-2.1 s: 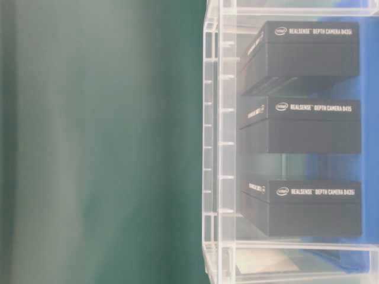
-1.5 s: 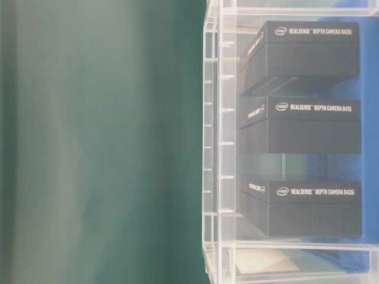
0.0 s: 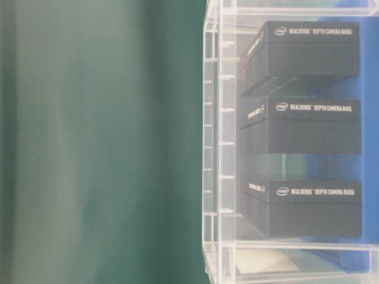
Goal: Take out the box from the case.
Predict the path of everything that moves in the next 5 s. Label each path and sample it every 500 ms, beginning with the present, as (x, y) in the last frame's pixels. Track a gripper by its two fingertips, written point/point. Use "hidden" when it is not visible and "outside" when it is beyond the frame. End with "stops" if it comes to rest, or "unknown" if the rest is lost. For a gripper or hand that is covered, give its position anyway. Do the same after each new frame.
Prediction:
robot's right gripper: outside outside outside outside outside outside outside outside outside (170, 13)/outside (169, 97)/(176, 32)

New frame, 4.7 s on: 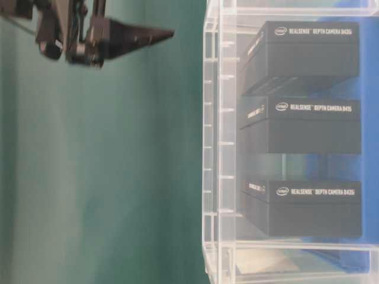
robot's right gripper: (167, 46)/outside (171, 132)/(179, 68) (173, 169)/(183, 105) (172, 168)/(183, 104) (172, 168)/(183, 104) (174, 170)/(184, 105) (177, 170)/(188, 105) (205, 160)/(210, 95) (228, 161)/(235, 97) (255, 164)/(260, 100) (271, 164)/(275, 100)

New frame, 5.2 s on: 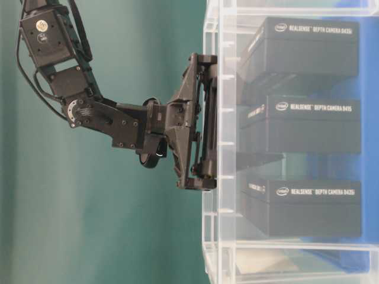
black RealSense D415 box: (302, 125) (302, 124) (287, 122) (241, 121) (186, 115) (164, 114) (155, 113) (155, 113) (155, 113) (148, 120) (143, 111)
robot's right gripper: (271, 160)/(276, 105) (273, 156)/(277, 109) (255, 155)/(257, 108) (214, 152)/(216, 105) (161, 146)/(163, 98) (131, 144)/(134, 96) (127, 143)/(130, 95) (127, 143)/(130, 95) (127, 143)/(130, 95) (119, 151)/(124, 100) (109, 154)/(113, 92)

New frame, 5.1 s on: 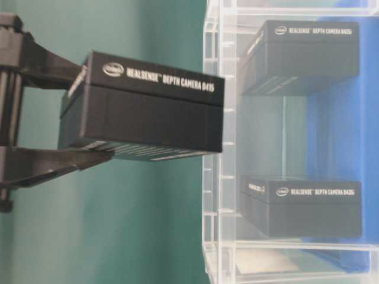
black RealSense D415 box: (142, 109) (132, 79) (148, 67) (234, 67) (324, 63) (378, 60) (378, 65) (378, 71) (378, 88) (378, 96) (378, 96)
robot's right gripper: (105, 154)/(109, 87) (79, 140)/(87, 46) (78, 137)/(86, 39) (168, 144)/(173, 48) (290, 139)/(295, 44) (358, 128)/(365, 33) (358, 142)/(368, 48) (361, 141)/(371, 46) (354, 153)/(364, 27) (319, 149)/(333, 25) (146, 142)/(164, 34)

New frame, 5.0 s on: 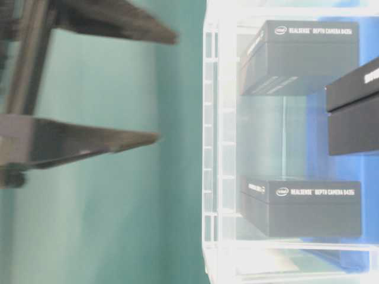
robot's left gripper: outside outside outside outside outside outside outside outside outside outside (144, 283)/(131, 221)
robot's right gripper: (146, 142)/(164, 34) (127, 140)/(144, 33) (148, 54)/outside outside outside outside outside outside stops

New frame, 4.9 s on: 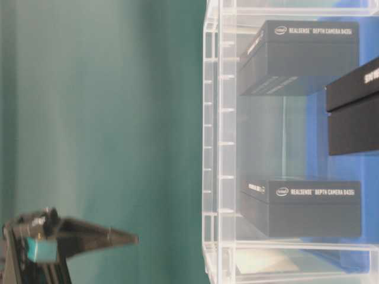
robot's left gripper: outside/(132, 234) (143, 230)/(129, 168) (144, 233)/(135, 171) (145, 231)/(135, 169) (147, 230)/(137, 167) (157, 233)/(149, 171) (194, 235)/(186, 171) (229, 232)/(226, 169) (257, 228)/(254, 167) (263, 228)/(259, 168) (264, 221)/(261, 181)

